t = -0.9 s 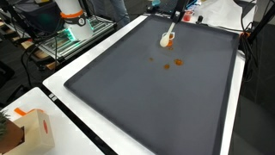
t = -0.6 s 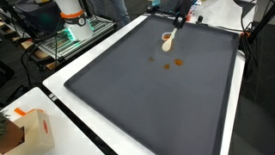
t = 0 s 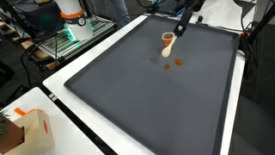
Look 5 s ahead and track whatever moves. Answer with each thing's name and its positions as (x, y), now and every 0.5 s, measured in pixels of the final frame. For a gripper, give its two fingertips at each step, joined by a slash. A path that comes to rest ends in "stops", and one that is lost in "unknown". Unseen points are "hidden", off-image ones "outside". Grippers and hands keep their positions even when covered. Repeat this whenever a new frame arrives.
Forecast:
cream plastic spoon: (170, 47) (169, 50) (170, 52) (171, 51) (172, 49) (178, 40) (184, 33) (186, 31) (188, 30) (186, 32) (184, 33)
gripper: (177, 35)/(177, 36) (177, 39)/(177, 40) (178, 41)/(178, 41) (179, 41)/(179, 41) (181, 38)/(181, 38) (187, 28)/(188, 28) (193, 19)/(193, 19) (197, 14)/(197, 13) (196, 17)/(196, 16) (196, 22)/(196, 20) (189, 29)/(190, 26)

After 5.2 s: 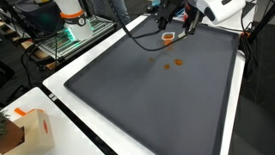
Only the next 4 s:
cream plastic spoon: (183, 34) (180, 35) (176, 40) (173, 44) (171, 46) (172, 44) (174, 39) (173, 35) (173, 33)
gripper: (186, 31)/(187, 28) (181, 34)/(182, 31) (177, 39)/(178, 36) (175, 42)/(176, 39) (173, 43)/(174, 41) (174, 41)/(175, 38) (177, 33)/(178, 31) (177, 26)/(178, 24) (178, 21)/(178, 19)

